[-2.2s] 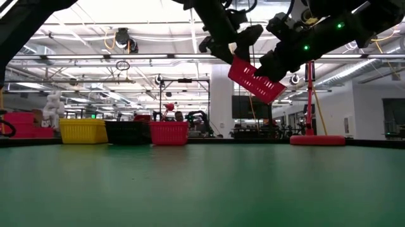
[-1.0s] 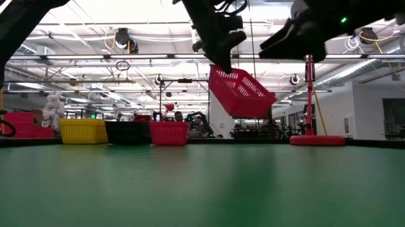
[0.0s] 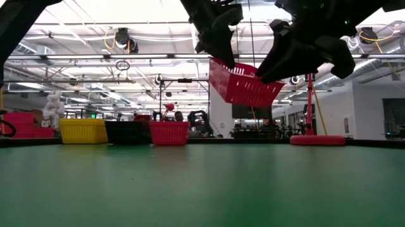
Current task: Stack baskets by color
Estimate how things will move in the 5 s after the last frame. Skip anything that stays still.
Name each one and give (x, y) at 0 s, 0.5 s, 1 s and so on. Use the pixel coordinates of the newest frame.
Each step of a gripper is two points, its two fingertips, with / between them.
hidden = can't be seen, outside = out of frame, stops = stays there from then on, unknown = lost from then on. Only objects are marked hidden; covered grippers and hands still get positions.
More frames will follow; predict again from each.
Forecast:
red plastic basket: (246, 84) (247, 83) (247, 82) (247, 82) (244, 83) (220, 69) (197, 66) (180, 75) (174, 89) (174, 101) (173, 110)
robot's left gripper: (233, 67)/(233, 66) (233, 66)/(234, 66) (234, 66)/(235, 66) (235, 65)/(236, 65) (218, 19)/(225, 15) (163, 20)/(167, 18) (129, 34)/(131, 31) (123, 44)/(123, 41) stops
robot's right gripper: (263, 81)/(258, 76) (262, 81)/(261, 79) (263, 82)/(260, 79) (262, 82)/(262, 81) (258, 82)/(258, 82) (225, 54)/(225, 54) (187, 59)/(187, 59) (173, 66)/(173, 66) (178, 80)/(178, 80) (175, 103)/(175, 103) (175, 109)/(175, 109)

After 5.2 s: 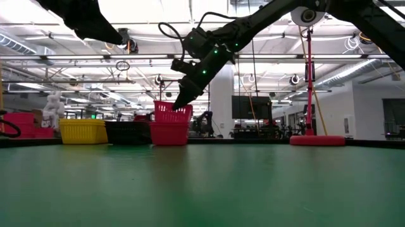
red plastic basket: (173, 114) (170, 118) (170, 121) (170, 127) (170, 131) stops
robot's left gripper: (123, 43)/(123, 40) (123, 43)/(123, 40) (123, 43)/(123, 40) (123, 43)/(123, 40) (123, 43)/(123, 40) (124, 41)/(124, 38) (129, 32)/(129, 29) (140, 24)/(140, 21) (143, 25)/(142, 25) (130, 27)/(129, 27) (121, 38)/(120, 37)
robot's right gripper: (175, 109)/(175, 109) (172, 107)/(173, 106) (172, 106)/(172, 106) (174, 109)/(174, 109) (172, 93)/(173, 93) (195, 51)/(195, 51) (229, 10)/(229, 11) (277, 31)/(277, 31) (299, 50)/(299, 50) (301, 64)/(301, 64) (300, 67)/(300, 67)

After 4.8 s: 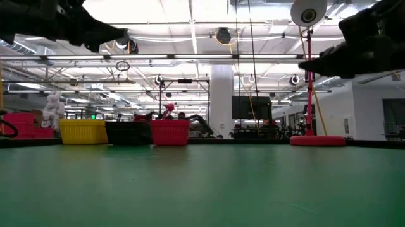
robot's left gripper: (124, 31)/(124, 31) (115, 45)/(115, 45) (110, 55)/(110, 55) (111, 55)/(111, 55) (111, 55)/(111, 55) (111, 50)/(111, 50) (108, 51)/(108, 51) (100, 45)/(100, 45) (84, 39)/(84, 39) (83, 45)/(82, 45) (84, 45)/(82, 45)
robot's right gripper: (300, 66)/(300, 66) (300, 66)/(300, 66) (300, 71)/(300, 71) (310, 65)/(309, 65) (320, 60)/(320, 60) (320, 62)/(320, 62) (316, 65)/(316, 65) stops

